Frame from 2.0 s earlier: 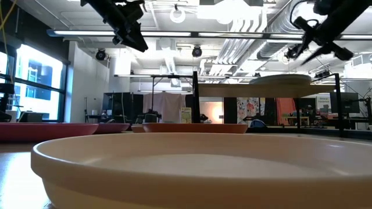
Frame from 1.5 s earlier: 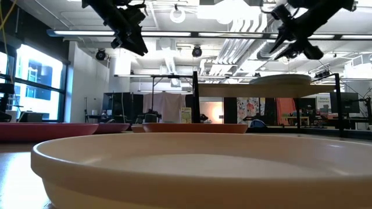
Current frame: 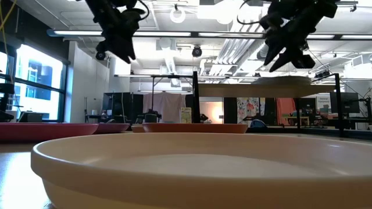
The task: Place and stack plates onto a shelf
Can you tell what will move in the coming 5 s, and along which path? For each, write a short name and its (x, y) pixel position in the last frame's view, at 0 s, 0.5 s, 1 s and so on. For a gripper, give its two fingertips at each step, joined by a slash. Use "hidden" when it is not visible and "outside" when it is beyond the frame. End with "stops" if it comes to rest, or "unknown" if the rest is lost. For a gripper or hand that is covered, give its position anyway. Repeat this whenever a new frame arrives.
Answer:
cream plate: (212, 173) (212, 173) (212, 173) (212, 173) (212, 173) (212, 173) (212, 173) (217, 171) (226, 168) (241, 143) (273, 48)
robot's left gripper: (130, 63)/(134, 60) (119, 62)/(122, 58) (84, 52)/(82, 46) (47, 34)/(39, 25) (36, 23)/(25, 11) (34, 22)/(23, 10) (35, 22)/(24, 10) (38, 23)/(28, 12) (39, 23)/(29, 12) (41, 23)/(31, 13) (51, 25)/(43, 16)
robot's right gripper: (265, 66)/(269, 70) (256, 41)/(260, 48) (240, 20)/(244, 30) (255, 30)/(259, 44) (252, 72)/(257, 81) (255, 105)/(261, 112) (268, 127)/(273, 132) (271, 147)/(276, 151) (279, 154)/(280, 155) (289, 110)/(289, 110) (287, 57)/(287, 57)

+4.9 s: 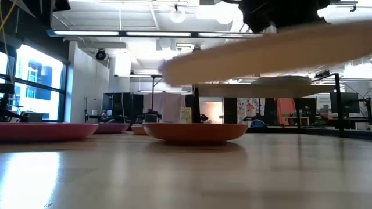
cream plate: (276, 53) (262, 28) (267, 37) (273, 45) (277, 53) (281, 60) (284, 66) (284, 73) (281, 74) stops
robot's left gripper: (46, 24)/(37, 14) (69, 29)/(63, 23) (105, 46)/(105, 45) (118, 55)/(119, 55) (121, 58)/(122, 58) stops
robot's right gripper: (286, 66)/(286, 67) (288, 37)/(288, 37) (299, 38)/(299, 38) (310, 45)/(310, 45) (302, 54)/(302, 54) (305, 68)/(305, 68) (311, 68)/(311, 68) (311, 71)/(311, 71) (308, 73)/(308, 73) (306, 72)/(306, 72) (305, 73)/(305, 73)

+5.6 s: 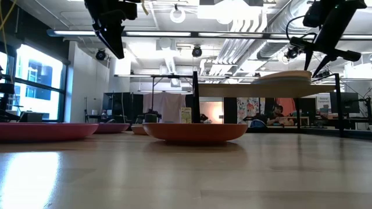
robot's left gripper: (122, 58)/(123, 58) (121, 58)/(123, 58) (122, 58)/(123, 58) (128, 56)/(129, 55) (128, 56)/(129, 56) (127, 58)/(129, 58) (126, 59)/(128, 60) (123, 63)/(125, 63) (125, 65)/(128, 65) (135, 86)/(135, 87) (133, 109)/(131, 110)
robot's right gripper: (304, 75)/(310, 77) (301, 71)/(307, 74) (302, 69)/(307, 72) (301, 70)/(307, 72) (299, 66)/(304, 68) (295, 70)/(301, 72) (257, 58)/(261, 62) (253, 77)/(257, 80) (258, 80)/(262, 82) (240, 54)/(243, 58) (242, 50)/(245, 55)

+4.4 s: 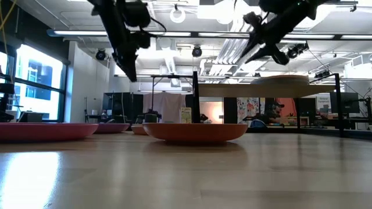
orange plate: (158, 129) (158, 129) (158, 129) (158, 129) (158, 129) (157, 129) (151, 128) (148, 113) (149, 77) (153, 49) (150, 44)
purple plate: (105, 128) (105, 128) (105, 128) (104, 128) (104, 128) (103, 128) (99, 128) stops
robot's left gripper: (134, 81)/(135, 81) (134, 106)/(132, 106) (132, 121)/(128, 121) (137, 124)/(133, 125) (140, 128)/(135, 129) (139, 131)/(136, 132) (138, 132)/(138, 132) (137, 113)/(137, 113) (135, 77)/(135, 77) (133, 51)/(133, 51) (120, 44)/(120, 44)
robot's right gripper: (241, 58)/(244, 62) (241, 49)/(244, 54) (243, 52)/(247, 57) (243, 52)/(247, 57) (243, 52)/(247, 57) (243, 52)/(247, 57) (243, 52)/(247, 57) (243, 52)/(247, 57) (236, 45)/(238, 49) (223, 23)/(227, 35) (216, 17)/(221, 29)

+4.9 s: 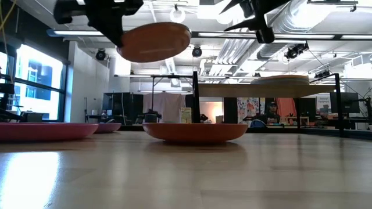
orange plate: (153, 42) (137, 51) (131, 59) (140, 65) (152, 58) (154, 59) (154, 59) (156, 58) (174, 53) (209, 42) (243, 44)
robot's left gripper: (123, 46)/(123, 46) (98, 40)/(98, 40) (84, 61)/(84, 61) (94, 64)/(94, 64) (105, 60)/(105, 60) (109, 58)/(108, 59) (109, 59)/(105, 59) (118, 60)/(106, 61) (127, 34)/(120, 36) (127, 14)/(123, 18) (127, 23)/(125, 27)
robot's right gripper: (220, 16)/(224, 29) (199, 21)/(204, 34) (193, 40)/(199, 52) (188, 60)/(196, 72) (189, 63)/(197, 74) (195, 71)/(195, 72) (194, 71)/(194, 71) (194, 72)/(194, 72) (207, 64)/(207, 64) (236, 51)/(236, 51) (268, 48)/(268, 48)

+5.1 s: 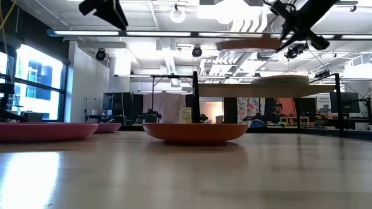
orange plate: (249, 45) (266, 58) (278, 64) (278, 71) (278, 73) (280, 74) (280, 75) stops
robot's left gripper: (127, 25)/(126, 29) (125, 34)/(125, 38) (123, 41)/(123, 44) (121, 42)/(122, 45) (126, 40)/(127, 43) (126, 40)/(127, 42) (127, 40)/(128, 42) (127, 40)/(128, 42) (127, 40)/(129, 42) (125, 42)/(127, 44) (110, 55)/(111, 55)
robot's right gripper: (273, 51)/(273, 51) (290, 59)/(290, 59) (302, 63)/(302, 63) (302, 69)/(302, 69) (302, 69)/(303, 69) (300, 67)/(306, 70) (304, 66)/(310, 69) (297, 64)/(303, 67) (295, 71)/(301, 74) (292, 61)/(298, 64) (285, 52)/(291, 57)

